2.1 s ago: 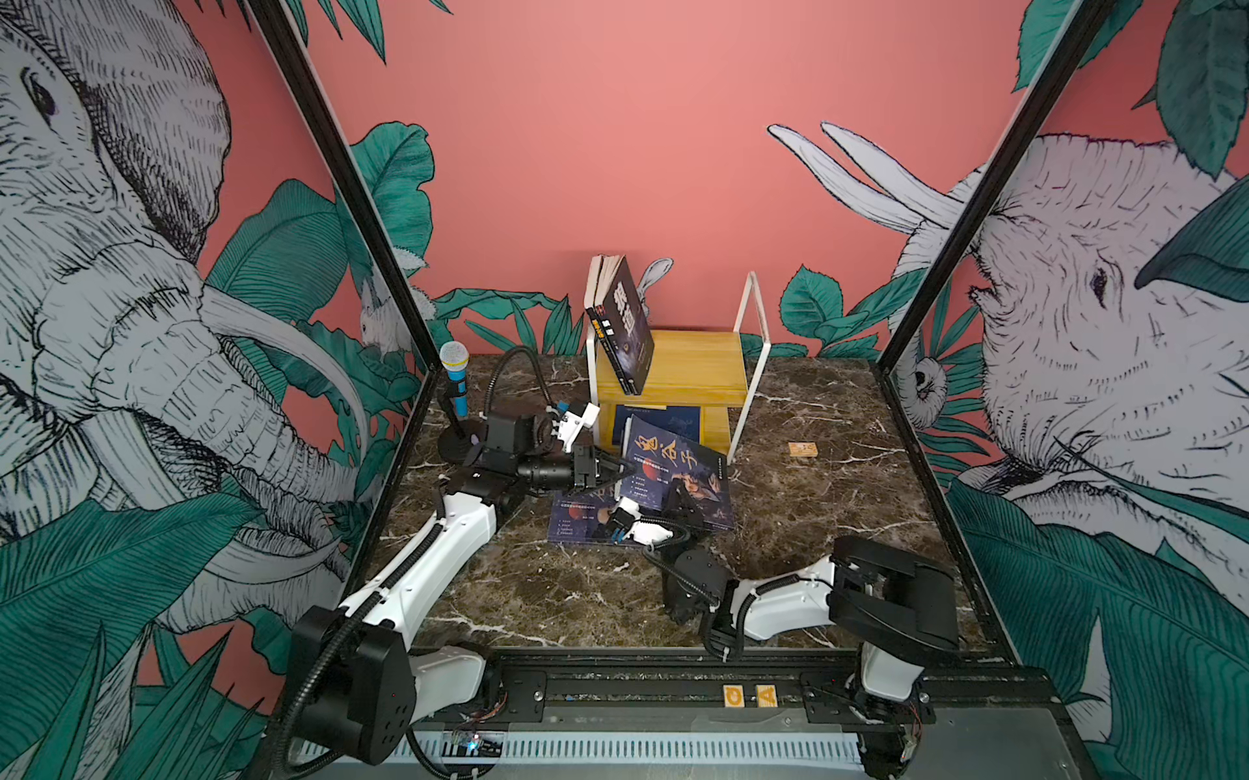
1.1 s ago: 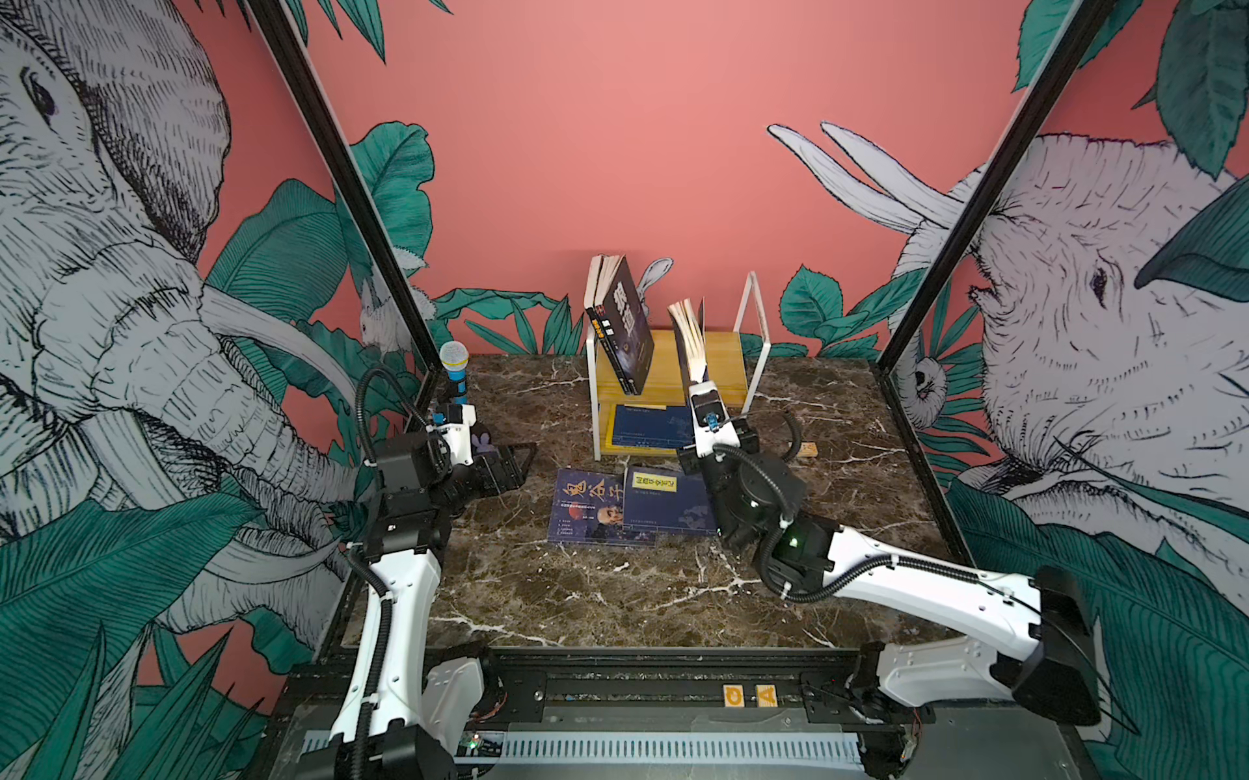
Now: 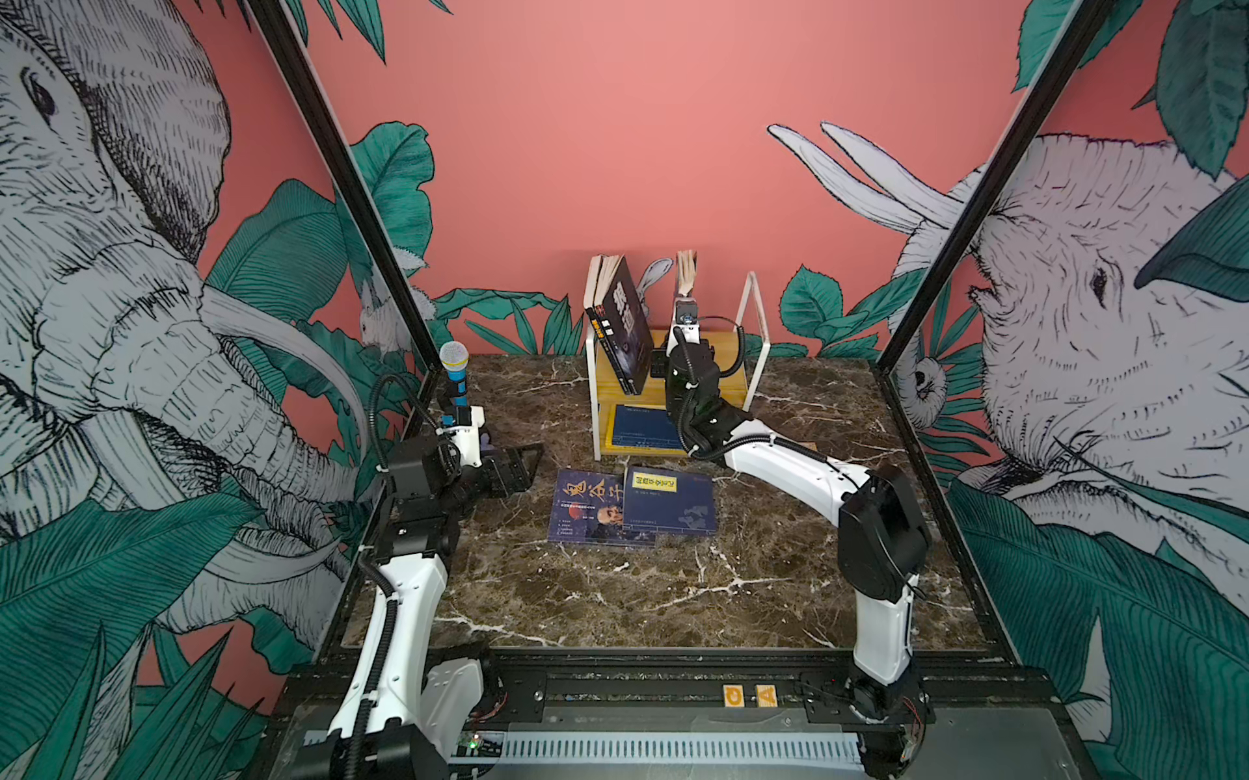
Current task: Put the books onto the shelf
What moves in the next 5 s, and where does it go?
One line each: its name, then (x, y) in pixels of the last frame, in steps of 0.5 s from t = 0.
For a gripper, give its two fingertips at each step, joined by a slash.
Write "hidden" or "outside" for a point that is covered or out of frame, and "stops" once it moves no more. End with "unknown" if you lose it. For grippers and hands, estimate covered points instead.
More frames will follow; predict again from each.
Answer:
dark purple book with gold title: (683, 312) (666, 312) (647, 317) (635, 323) stops
right gripper: (689, 328)/(675, 328) (670, 332)/(656, 332) (654, 341)/(640, 341) (648, 352)/(633, 355) (658, 377)/(641, 381) (672, 394)/(657, 398) (659, 392)/(646, 397) (661, 378)/(652, 382) (681, 362)/(673, 366) (671, 359)/(663, 365) (660, 351)/(654, 357)

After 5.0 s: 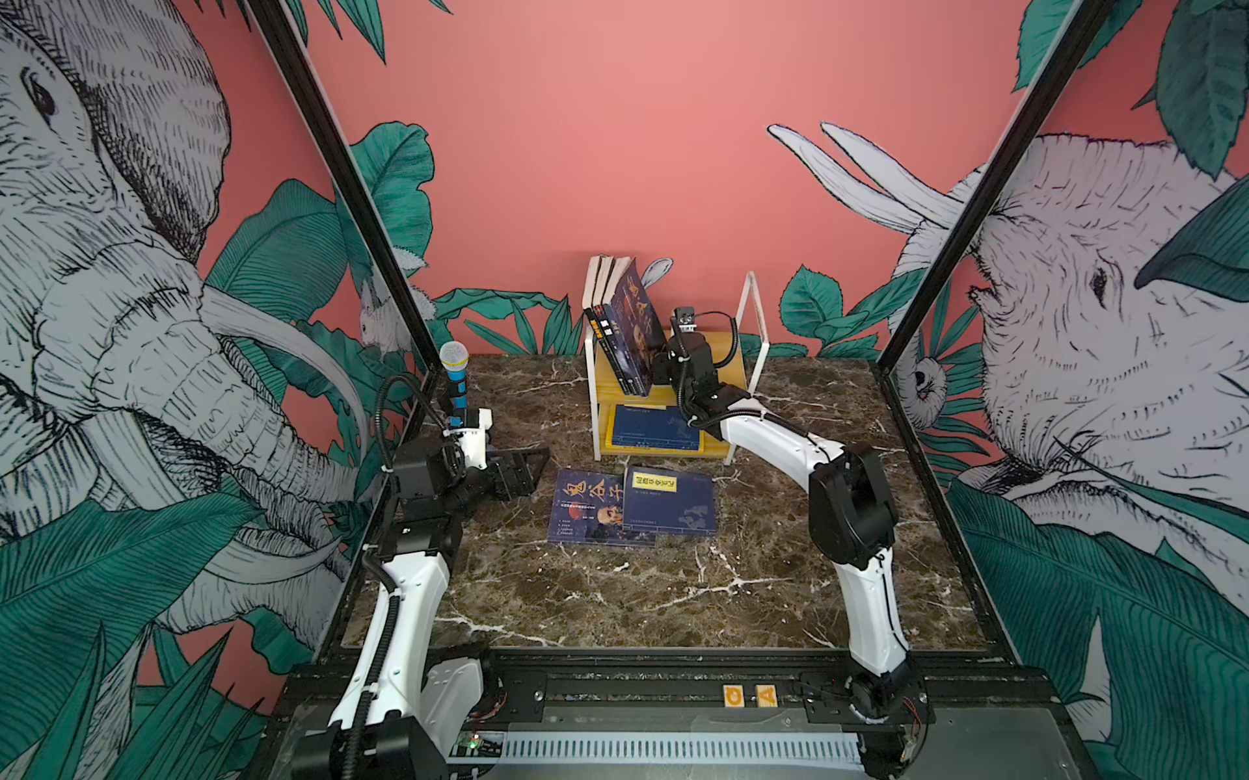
left gripper: (550, 448)/(541, 472) (552, 448)/(542, 471) (560, 450)/(550, 473) (580, 462)/(570, 484) (605, 476)/(594, 495) (626, 488)/(616, 505) (636, 488)/(624, 503) stops
right gripper: (660, 351)/(654, 357) (665, 356)/(658, 362) (686, 376)/(678, 382) (728, 417)/(718, 425) (739, 479)/(732, 491) (731, 507)/(727, 522) (709, 504)/(707, 519) (694, 502)/(691, 515) (688, 505)/(684, 519) (682, 508)/(677, 522) (665, 518)/(659, 532)

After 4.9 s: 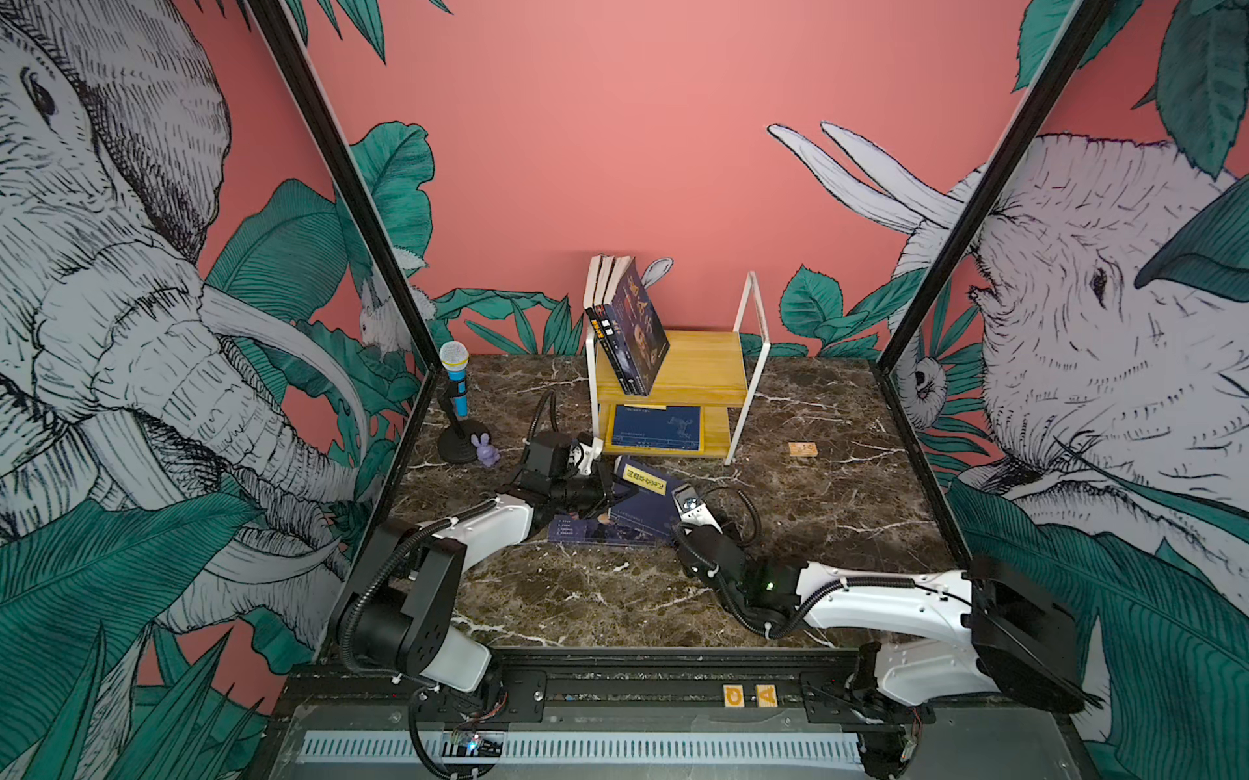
navy book with yellow label: (654, 497) (656, 503) (655, 503) (655, 502) (658, 488) (660, 451) (659, 439) stops
left gripper: (638, 487)/(626, 499) (640, 489)/(628, 499) (640, 489)/(628, 499) (633, 483)/(622, 495) (601, 457)/(594, 477) (554, 452)/(544, 476) stops
right gripper: (677, 511)/(671, 525) (617, 548)/(609, 562) (623, 530)/(617, 543) (622, 525)/(616, 538) (621, 512)/(615, 524) (625, 481)/(619, 492) (626, 467)/(620, 479) (624, 455)/(619, 467) (624, 450)/(618, 462) (624, 449)/(616, 462) (632, 456)/(624, 467)

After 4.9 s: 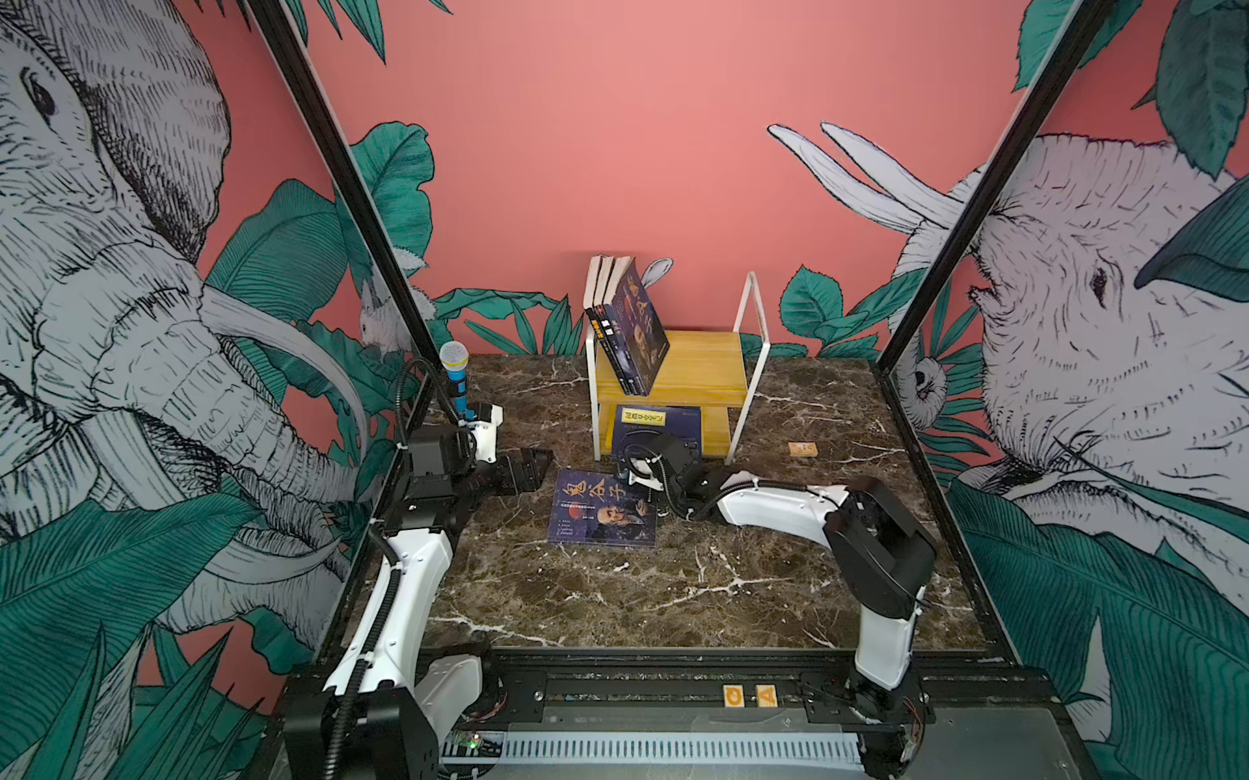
right gripper: (630, 458)/(623, 470) (638, 445)/(630, 456) (633, 442)/(627, 453) (630, 439)/(624, 449) (629, 435)/(623, 445) (626, 430)/(620, 440) (623, 426)/(617, 436) (620, 422)/(614, 432) (619, 419)/(613, 429) (627, 426)/(621, 436) (668, 461)/(661, 473)

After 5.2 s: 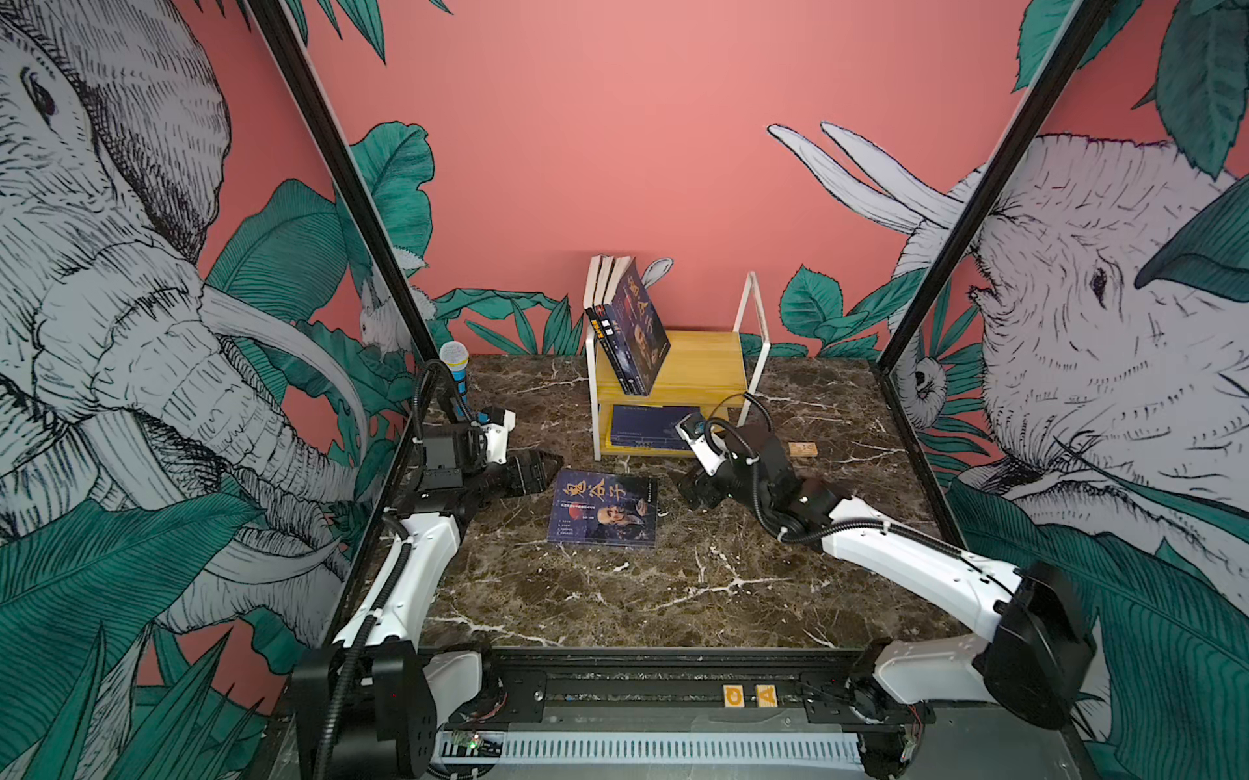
purple book with portrait cover: (603, 507) (603, 507) (603, 507) (607, 502) (611, 497) (617, 496) (614, 499) (608, 499) (609, 500) (611, 492) (616, 476)
left gripper: (564, 458)/(554, 478) (578, 476)/(566, 493) (576, 482)/(564, 497) (584, 482)/(573, 496) (588, 473)/(577, 489) (592, 473)/(580, 487) (590, 476)/(577, 489) (582, 478)/(570, 490) (584, 480)/(570, 491) (573, 471)/(560, 486) (551, 451)/(539, 475)
right gripper: (687, 478)/(679, 489) (693, 513)/(689, 528) (660, 509)/(658, 525) (642, 509)/(640, 523) (645, 510)/(643, 523) (659, 519)/(655, 532) (658, 532)/(654, 546) (611, 531)/(603, 545) (577, 535)/(569, 548) (594, 519)/(585, 531) (628, 498)/(618, 506)

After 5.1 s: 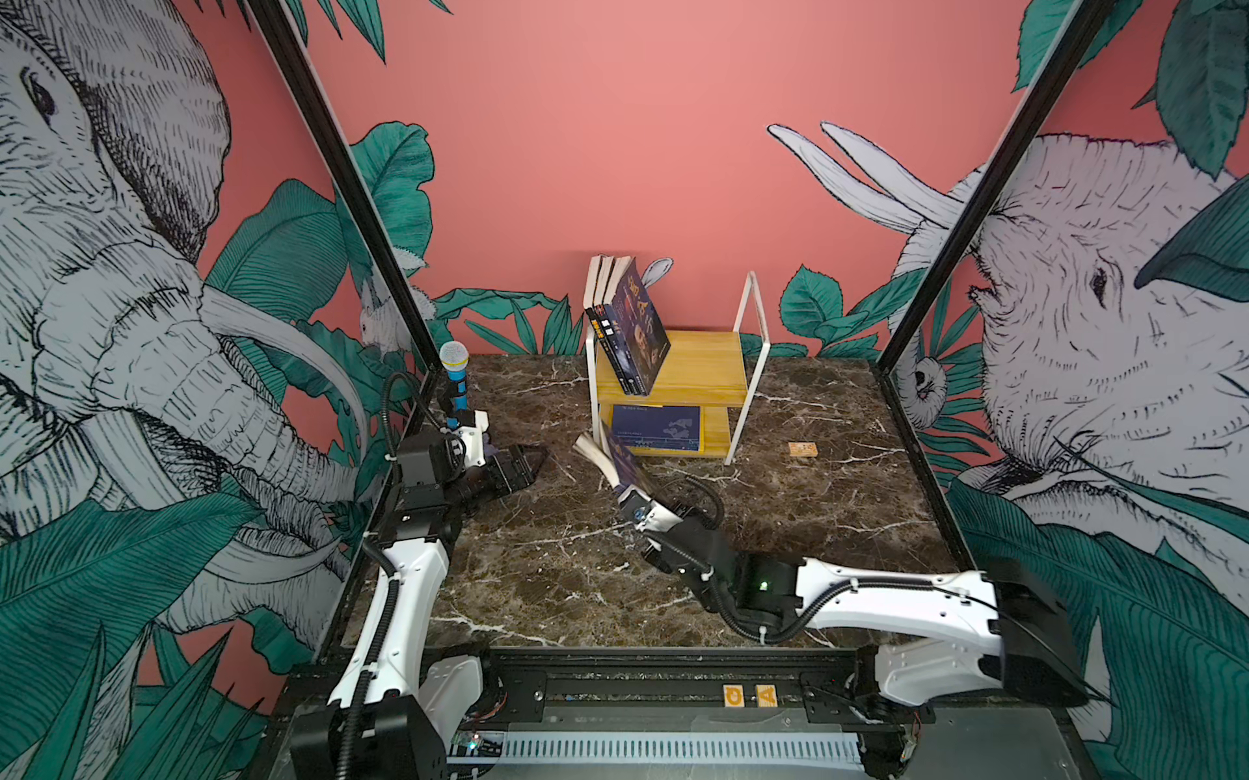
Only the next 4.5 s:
purple book with portrait cover: (617, 474) (673, 367) (707, 303) (689, 314) (664, 318) (660, 320) (654, 325) stops
right gripper: (632, 495)/(623, 503) (688, 395)/(676, 399) (711, 335)/(697, 335) (690, 340)/(677, 340) (669, 343)/(655, 343) (666, 346)/(652, 346) (663, 356)/(650, 358) (662, 373)/(648, 378) (673, 391)/(660, 396) (689, 385)/(680, 391)

